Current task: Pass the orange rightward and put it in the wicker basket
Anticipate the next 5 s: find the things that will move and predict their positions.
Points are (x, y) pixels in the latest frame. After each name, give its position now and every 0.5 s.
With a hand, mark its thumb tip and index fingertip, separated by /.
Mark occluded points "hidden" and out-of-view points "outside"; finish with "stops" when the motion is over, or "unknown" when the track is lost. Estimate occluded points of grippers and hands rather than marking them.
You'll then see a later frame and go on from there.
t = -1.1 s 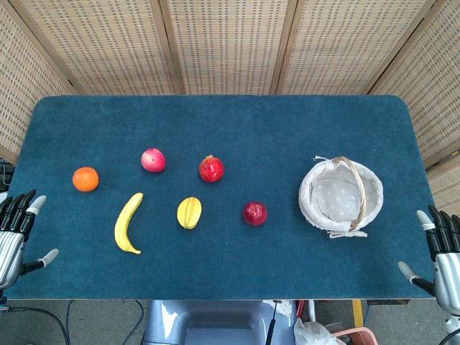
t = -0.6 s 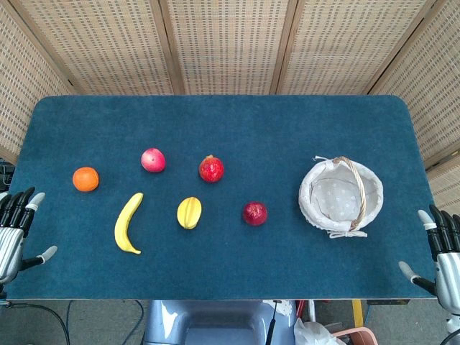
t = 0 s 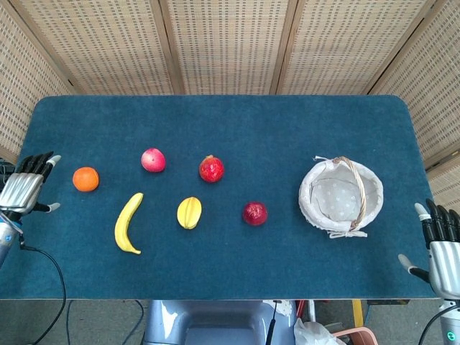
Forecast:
orange: (86, 179) (85, 178) (86, 175) (146, 189) (197, 219) (210, 229) (221, 222) stops
left robot hand: (59, 205)/(60, 157) (90, 196)/(93, 154) (92, 189)/(92, 160) (149, 205)/(155, 176) (195, 235)/(209, 209) (198, 244)/(222, 212) (143, 220)/(152, 172) (81, 211)/(69, 157) (62, 214)/(44, 158) (59, 212)/(41, 156) (59, 212)/(40, 155)
right robot hand: (400, 255)/(416, 204) (402, 253)/(419, 202) (403, 253)/(421, 202) (408, 253)/(428, 202) (412, 253)/(435, 202) (413, 253)/(435, 202) (408, 255)/(429, 203) (376, 250)/(381, 201) (315, 243)/(300, 200) (245, 238)/(216, 199) (229, 234)/(204, 201)

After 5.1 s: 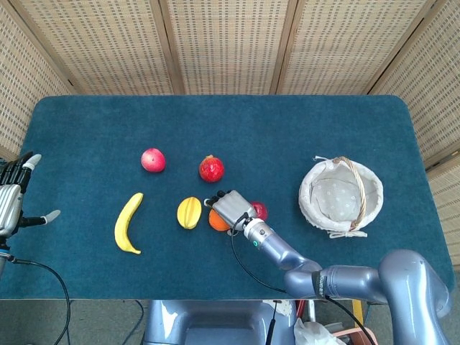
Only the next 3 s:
orange: (221, 218) (216, 207) (292, 185) (321, 190) (348, 190) hidden (340, 208)
left robot hand: (59, 212)/(40, 155) (63, 213)/(45, 157) (69, 219)/(54, 162) (71, 220)/(56, 163) (71, 220)/(57, 163) (66, 228)/(50, 172) (59, 237)/(41, 181)
right robot hand: (229, 233)/(206, 202) (223, 221)/(204, 189) (298, 201)/(280, 167) (311, 206)/(294, 167) (319, 207)/(303, 162) (353, 226)/(343, 178) (391, 249)/(392, 199)

